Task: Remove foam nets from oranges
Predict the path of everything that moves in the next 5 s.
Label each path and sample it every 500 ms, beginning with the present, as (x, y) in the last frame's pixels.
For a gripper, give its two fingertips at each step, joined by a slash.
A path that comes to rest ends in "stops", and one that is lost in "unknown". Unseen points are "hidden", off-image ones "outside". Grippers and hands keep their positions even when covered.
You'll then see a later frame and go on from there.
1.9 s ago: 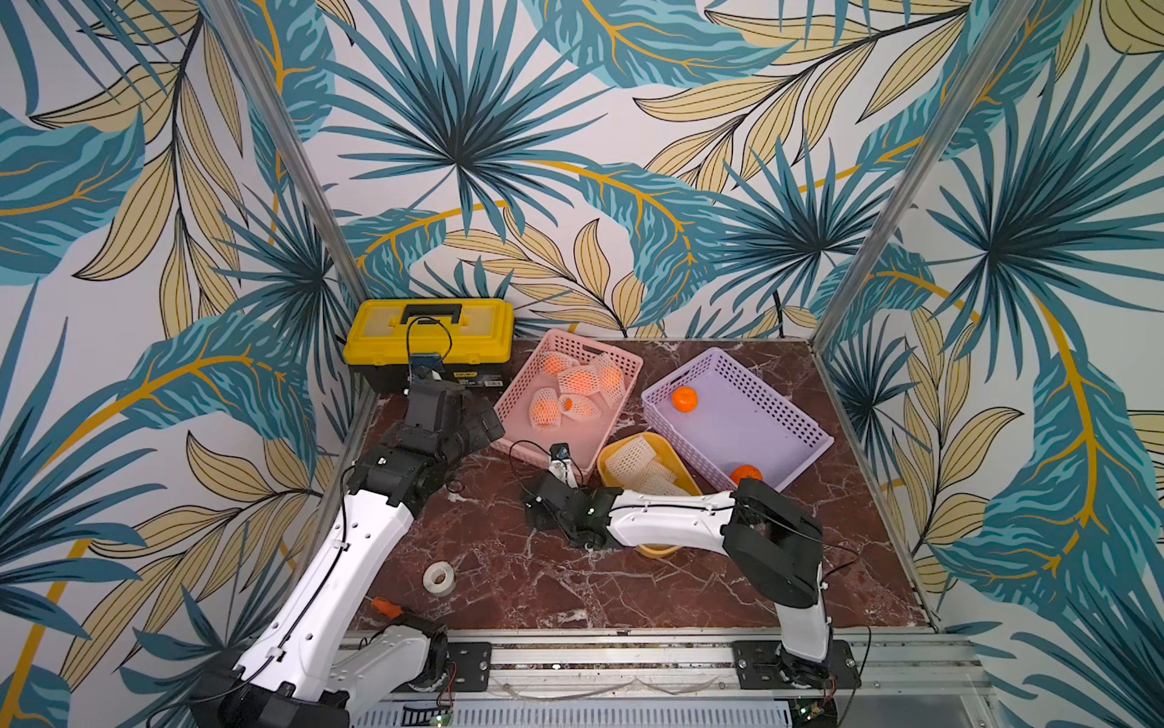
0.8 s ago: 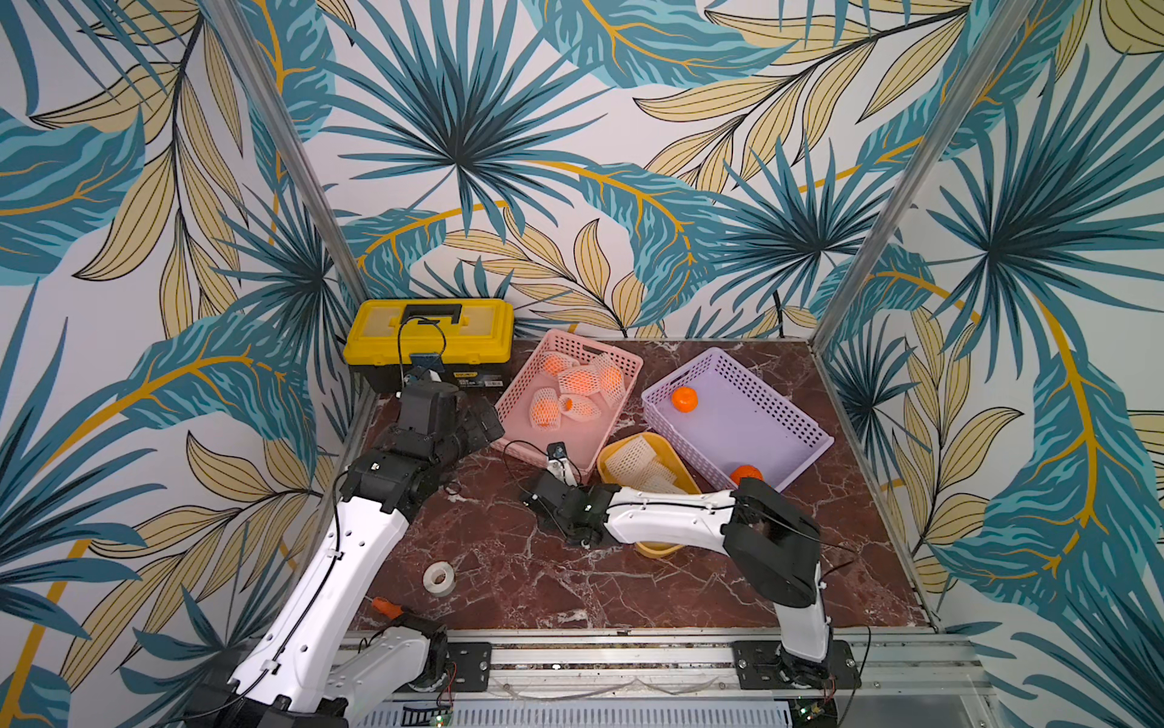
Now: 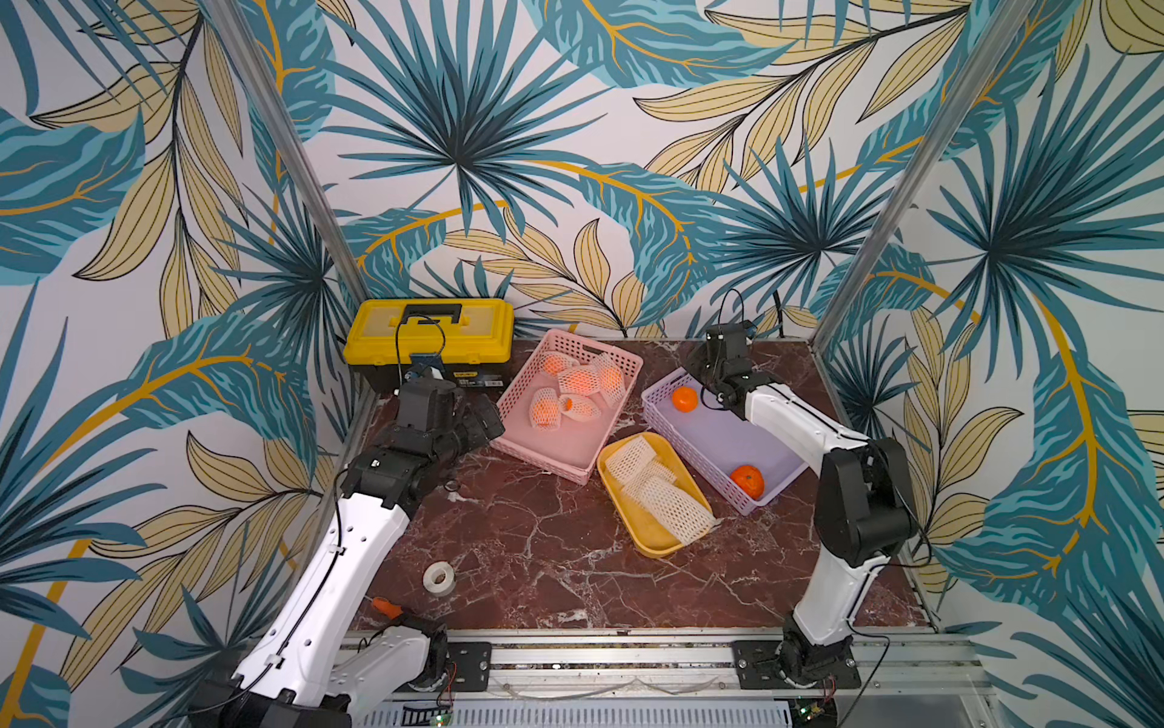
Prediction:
orange: (575, 406) (575, 406) (575, 406) (575, 406) (575, 406) (575, 406) hidden hidden (580, 400) (574, 412) (559, 473)
white foam net: (580, 408) (580, 408) (580, 408) (580, 408) (580, 408) (580, 408) (580, 408) (580, 408) (582, 404) (578, 413) (561, 476)
left gripper: (504, 431)/(491, 406) (511, 431)/(498, 406) (526, 428)/(513, 400) (566, 399)/(552, 374) (566, 411)/(581, 381) (559, 426)/(602, 391) (563, 422)/(599, 395) (567, 419)/(597, 397) (566, 415)/(595, 392) (562, 421)/(584, 401) (545, 479)/(571, 466)
right gripper: (702, 386)/(713, 371) (711, 382)/(722, 364) (706, 377)/(726, 359) (683, 366)/(694, 342) (667, 381)/(676, 357) (658, 395)/(667, 371) stops

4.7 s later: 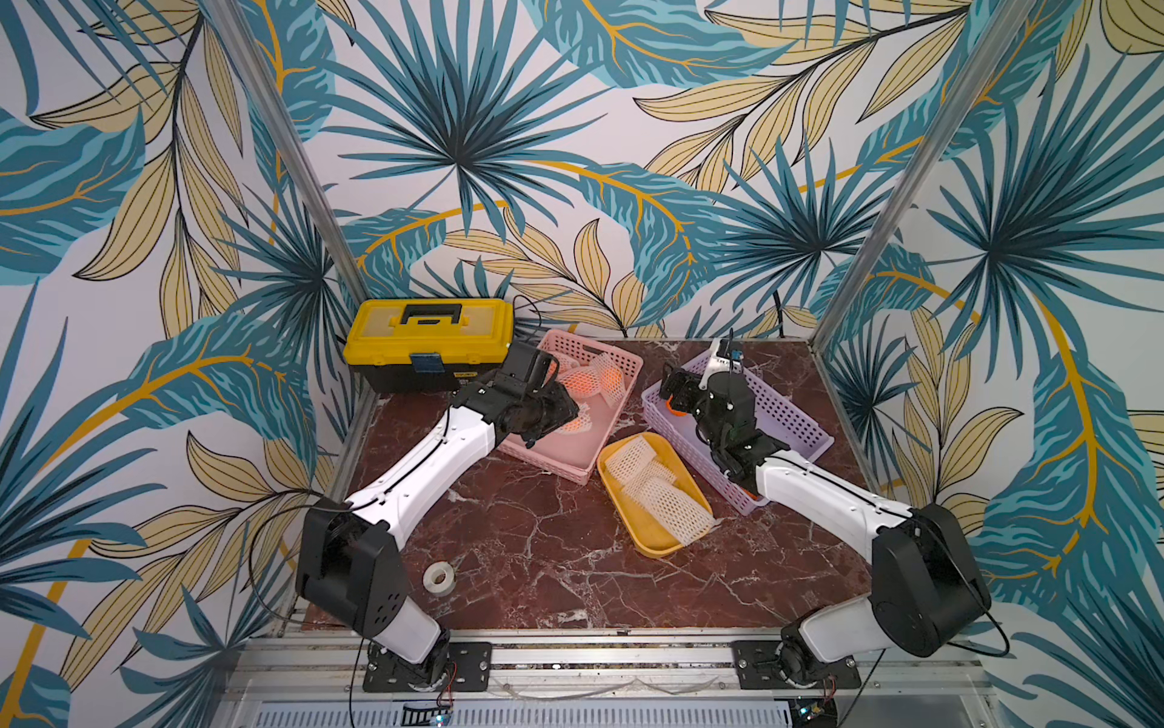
orange: (569, 422) (551, 515) (561, 522) (571, 530) (577, 528) (581, 526) (584, 524) stops
white foam net: (573, 424) (551, 518) (560, 525) (569, 531) (576, 528) (580, 526) (582, 525) stops
left gripper: (558, 430)/(577, 411) (535, 520)/(566, 511) (544, 526)/(577, 520) (553, 531)/(589, 528) (552, 528)/(596, 523) (553, 524)/(598, 517) (554, 523)/(598, 515) (555, 519)/(593, 509) (555, 518)/(594, 506) (560, 524)/(587, 506) (564, 529)/(580, 506)

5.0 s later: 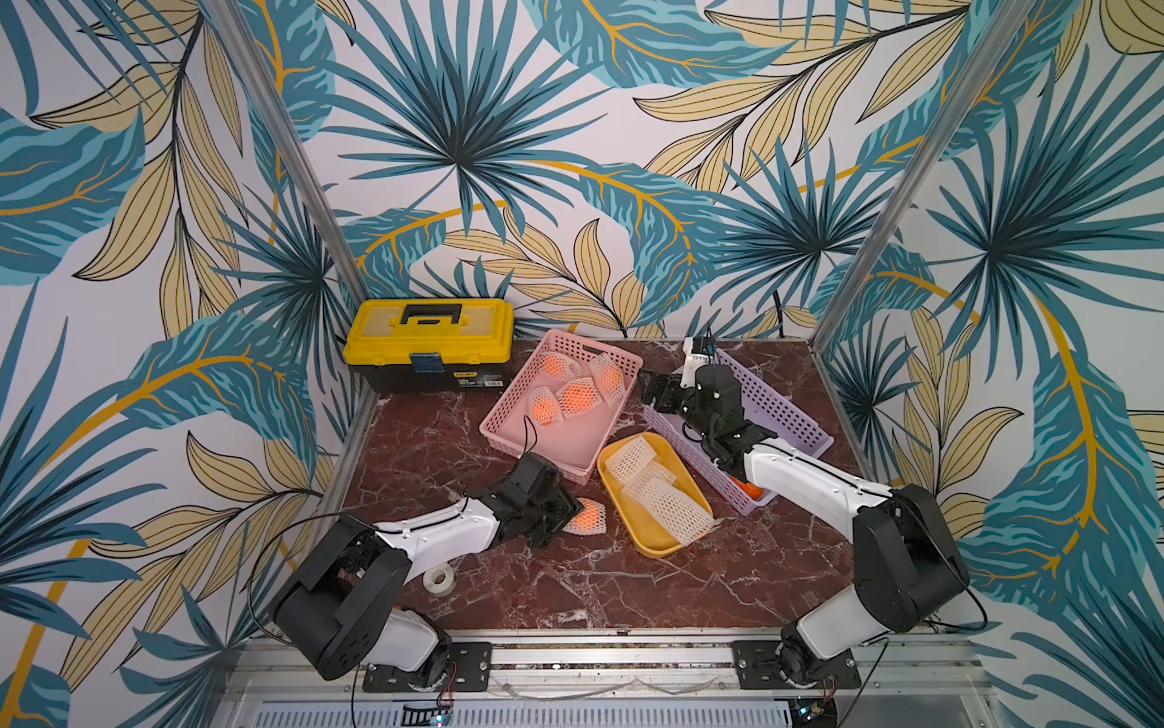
orange: (586, 517) (578, 518) (569, 520) (566, 516) (568, 512) (568, 514) (563, 522) (562, 527) (562, 529) stops
white foam net: (584, 517) (577, 518) (568, 520) (564, 518) (566, 515) (564, 519) (560, 523) stops
right gripper: (642, 400)/(646, 373) (640, 404)/(640, 376) (638, 409)/(633, 380) (617, 496)/(604, 464) (603, 532)/(591, 508) (581, 531)/(574, 511) (576, 527)/(572, 509) (575, 527)/(571, 512) (572, 538)/(564, 523) stops

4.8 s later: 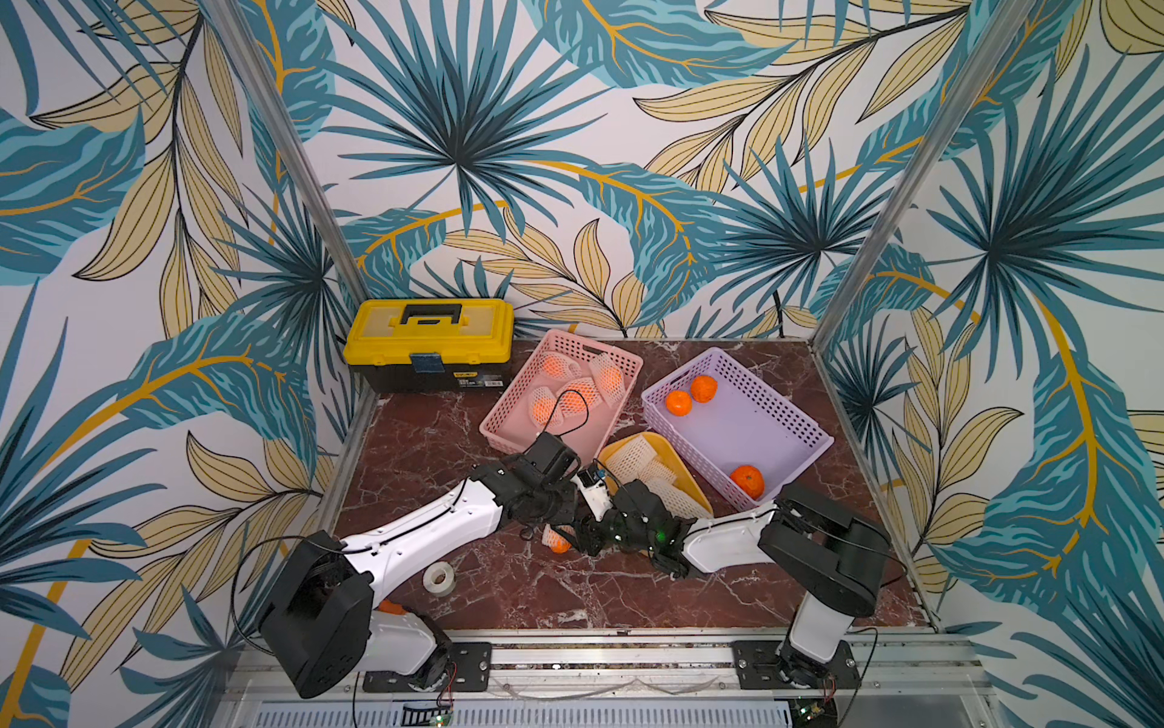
white foam net: (557, 533) (562, 524) (566, 501) (624, 463) (670, 466) stops
left gripper: (557, 522)/(569, 515) (555, 521)/(567, 513) (558, 504)/(557, 468) (544, 505)/(538, 470) (541, 513)/(535, 480) (538, 521)/(532, 486) (538, 526)/(530, 491) (530, 522)/(521, 487) (503, 483)/(494, 449) (482, 493)/(473, 457) (484, 495)/(475, 457)
right gripper: (567, 539)/(558, 526) (576, 531)/(569, 521) (569, 508)/(566, 499) (625, 476)/(621, 462) (670, 478)/(664, 456) (656, 479)/(648, 454) (649, 478)/(641, 450) (625, 499)/(610, 475) (546, 557)/(532, 531) (537, 555)/(521, 528) (548, 547)/(536, 520)

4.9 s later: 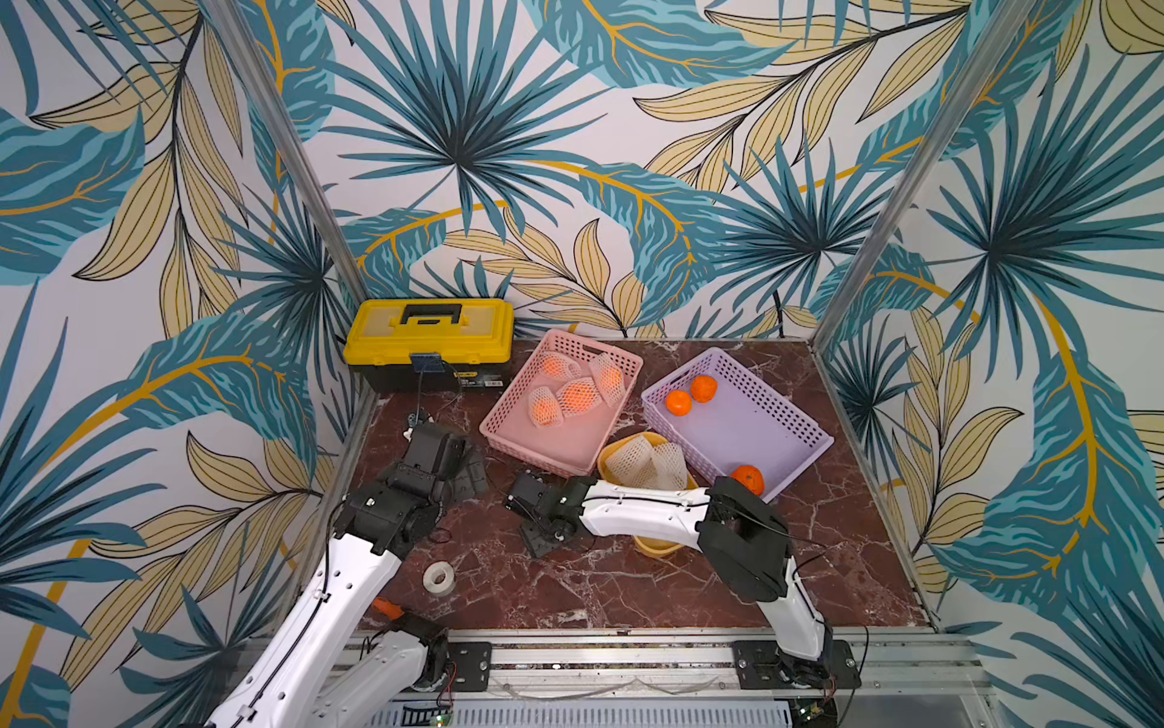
left gripper: (484, 495)/(475, 457) (483, 496)/(474, 457) (483, 496)/(473, 458) (484, 497)/(474, 459) (496, 492)/(489, 455) (528, 458)/(525, 421) (527, 402)/(564, 387) (526, 407)/(567, 393) (524, 416)/(569, 404) (530, 412)/(568, 399) (538, 415)/(572, 403)
right gripper: (538, 555)/(526, 528) (602, 503)/(594, 477) (666, 450)/(662, 427) (722, 404)/(720, 382) (738, 408)/(733, 370) (717, 367)/(726, 341) (657, 413)/(657, 383) (657, 413)/(657, 382) (657, 413)/(657, 382) (655, 413)/(655, 383) (642, 416)/(641, 387)

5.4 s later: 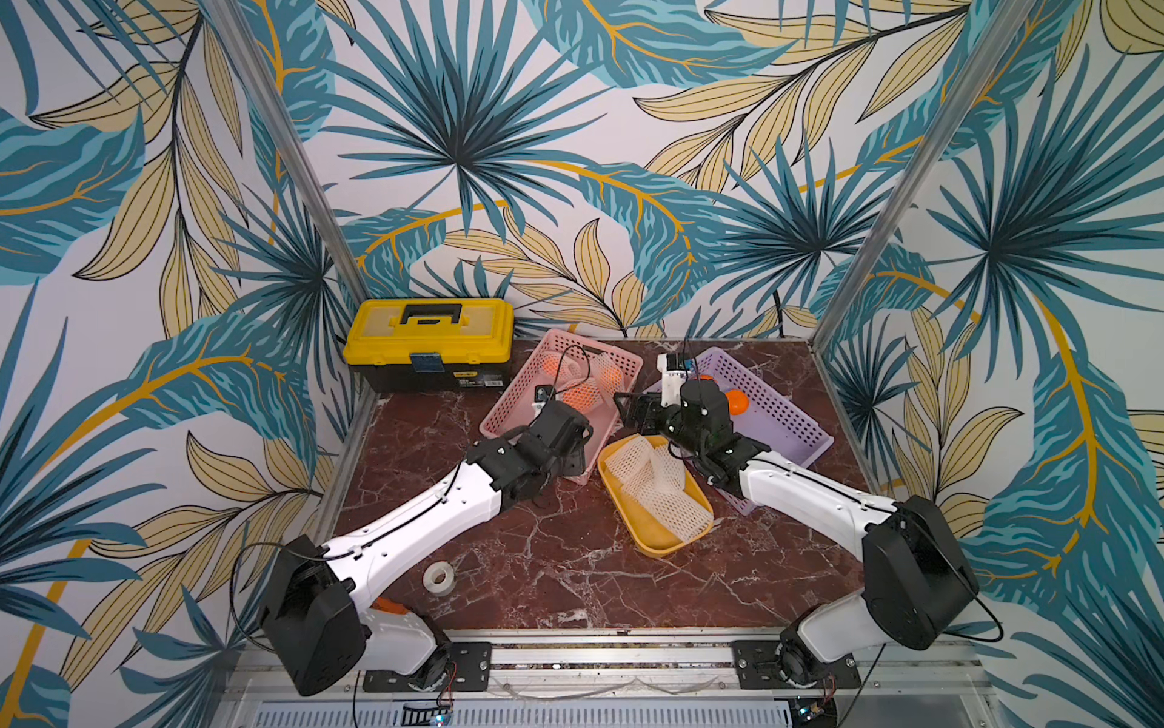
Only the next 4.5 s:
orange: hidden hidden (588, 505) (580, 516) (570, 521) (559, 522) (563, 528) stops
white foam net: hidden hidden (588, 504) (580, 514) (570, 519) (559, 520) (563, 526) stops
left gripper: (566, 477)/(586, 464) (570, 496)/(595, 496) (572, 511)/(599, 518) (564, 520)/(594, 529) (550, 525)/(584, 534) (532, 528)/(571, 535) (540, 532)/(577, 539) (549, 537)/(583, 543) (549, 537)/(583, 541) (546, 525)/(556, 509)
right gripper: (624, 424)/(617, 395) (615, 465)/(603, 440) (618, 502)/(601, 480) (626, 512)/(611, 492) (627, 517)/(613, 497) (622, 517)/(611, 497) (605, 521)/(594, 504) (588, 526)/(577, 512) (577, 527)/(567, 514) (575, 538)/(565, 521)

